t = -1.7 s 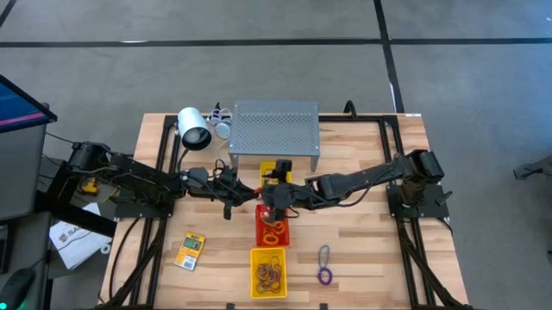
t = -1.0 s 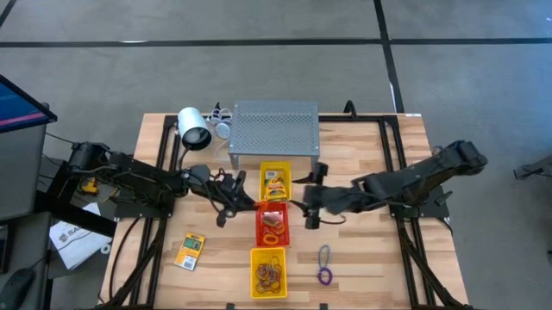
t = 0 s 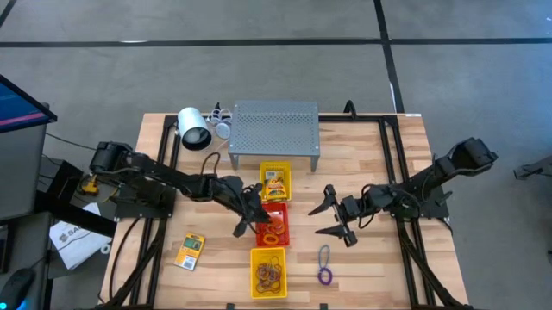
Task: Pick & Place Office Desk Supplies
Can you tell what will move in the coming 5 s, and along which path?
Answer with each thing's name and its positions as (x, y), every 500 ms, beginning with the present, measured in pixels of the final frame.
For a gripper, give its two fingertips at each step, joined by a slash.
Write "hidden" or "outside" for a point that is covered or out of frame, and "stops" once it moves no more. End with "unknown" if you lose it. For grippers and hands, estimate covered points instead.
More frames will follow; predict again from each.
robot's left gripper: (271, 222)/(271, 223) (269, 227)/(269, 228) (270, 225)/(270, 226) (271, 229)/(271, 230) (271, 226)/(270, 231) (273, 215)/(271, 223) (260, 200)/(256, 209) (232, 194)/(228, 204) (230, 193)/(227, 203) (231, 186)/(229, 196) (232, 180)/(230, 189)
robot's right gripper: (314, 232)/(308, 215) (311, 231)/(305, 214) (311, 231)/(305, 214) (311, 231)/(305, 215) (311, 231)/(305, 215) (311, 231)/(305, 215) (311, 230)/(305, 213) (314, 230)/(307, 214) (334, 231)/(327, 214) (342, 227)/(336, 211) (340, 222)/(334, 208)

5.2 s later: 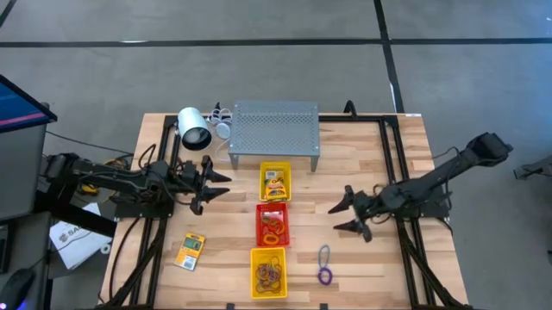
blue rubber band: (323, 256) (323, 256) (323, 256) (323, 256) (323, 256) (323, 256) (323, 256) (323, 257) (323, 257) (324, 248) (320, 241)
robot's left gripper: (232, 180)/(230, 189) (241, 185)/(239, 194) (251, 189)/(249, 197) (252, 197)/(250, 206) stops
robot's right gripper: (333, 227)/(328, 213) (326, 246)/(323, 231) (326, 251)/(322, 236) (321, 254)/(319, 239) (324, 254)/(320, 240) (325, 253)/(320, 239) (325, 252)/(321, 240) (324, 249)/(323, 246) (323, 247)/(323, 247) (326, 239)/(326, 239) (324, 233)/(324, 233)

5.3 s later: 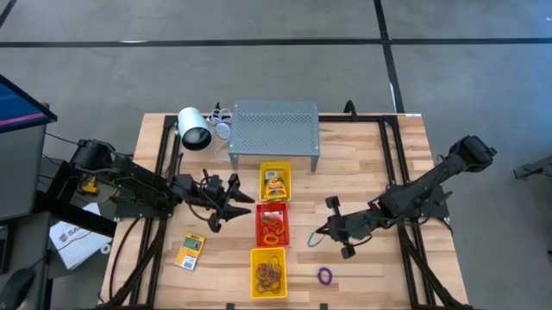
blue rubber band: (316, 239) (306, 231) (301, 226) (298, 219) (296, 217) (294, 216) (293, 215) (290, 215) (277, 215) (264, 216) (223, 238)
robot's left gripper: (255, 203)/(251, 211) (272, 211)/(270, 220) (286, 216)/(284, 224) (289, 215)/(288, 224) (289, 213)/(288, 221) (289, 213)/(288, 221) (289, 217)/(288, 217) (288, 218)/(288, 218) (288, 221)/(288, 221) (260, 221)/(259, 222) (217, 243)/(217, 243)
robot's right gripper: (317, 232)/(317, 232) (308, 224)/(308, 224) (304, 218)/(304, 218) (300, 212)/(300, 212) (297, 208)/(297, 208) (295, 206)/(295, 206) (295, 206)/(295, 206) (295, 213)/(294, 209) (297, 218)/(295, 199) (320, 206)/(320, 186) (339, 224)/(334, 204)

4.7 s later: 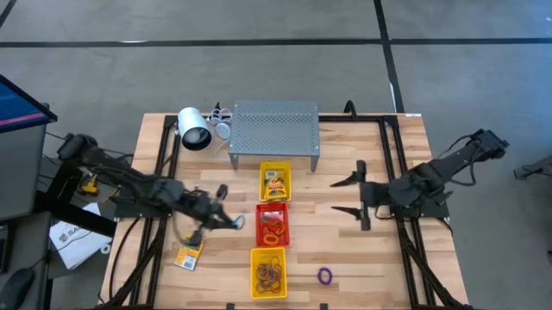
blue rubber band: (239, 222) (223, 246) (229, 262) (244, 270) (252, 263) (260, 267) (266, 266) (269, 270) stops
robot's left gripper: (239, 228)/(239, 228) (212, 255)/(212, 255) (225, 272)/(225, 272) (240, 272)/(240, 273) (248, 268)/(248, 268) (256, 272)/(256, 272) (260, 270)/(260, 270) (265, 275)/(265, 276) (267, 278)/(266, 278) (269, 275)/(266, 280) (273, 260)/(267, 273)
robot's right gripper: (331, 208)/(330, 188) (341, 232)/(334, 213) (327, 245)/(321, 226) (319, 240)/(314, 221) (313, 249)/(307, 230) stops

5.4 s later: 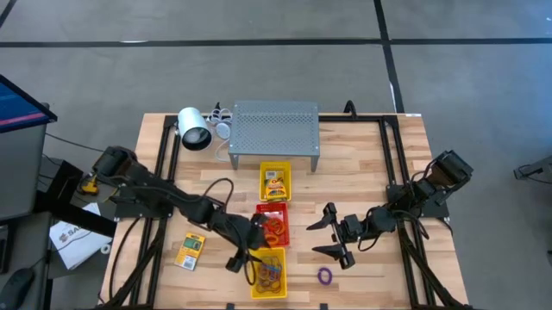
purple hair tie: (325, 276) (325, 276) (325, 276) (324, 276) (324, 276) (323, 276) (323, 273) (325, 269) (327, 259) (315, 245) (293, 230)
robot's left gripper: (270, 249)/(263, 262) (256, 230)/(251, 243) (255, 222)/(252, 235) (251, 233)/(247, 244) (250, 233)/(246, 244) (250, 233)/(246, 245) (250, 233)/(246, 245) (250, 233)/(246, 245) (250, 234)/(246, 245) (250, 233)/(246, 245) (246, 227)/(243, 239)
robot's right gripper: (312, 249)/(306, 230) (303, 253)/(300, 234) (317, 262)/(317, 245) (327, 272)/(327, 256) (326, 271)/(326, 255) (321, 276)/(322, 259) (323, 272)/(324, 261) (324, 268)/(324, 267) (325, 254)/(325, 254) (312, 241)/(312, 241) (292, 224)/(292, 223)

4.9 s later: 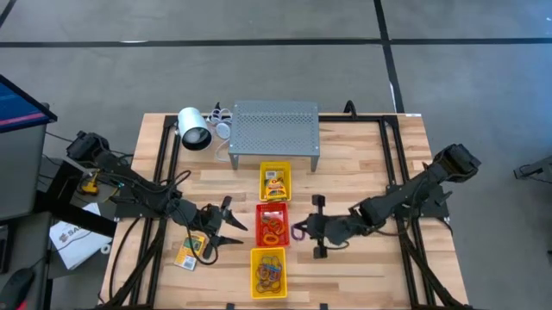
purple hair tie: (298, 232) (275, 221) (271, 223) (269, 222) (271, 224) (274, 227) stops
robot's left gripper: (248, 231)/(244, 243) (233, 216)/(230, 227) (228, 214)/(224, 225) (228, 214)/(224, 225) (228, 214)/(224, 225) (227, 215)/(224, 226) (207, 215)/(205, 225) (200, 220)/(198, 229) (208, 221)/(207, 229) (197, 233)/(199, 239) (191, 248)/(194, 254)
robot's right gripper: (295, 226)/(295, 226) (277, 220)/(277, 220) (272, 226)/(271, 225) (271, 225)/(271, 223) (271, 227)/(270, 218) (268, 225)/(266, 210) (276, 222)/(273, 208) (280, 229)/(272, 216) (295, 234)/(286, 221) (301, 246)/(291, 234) (309, 260)/(298, 249)

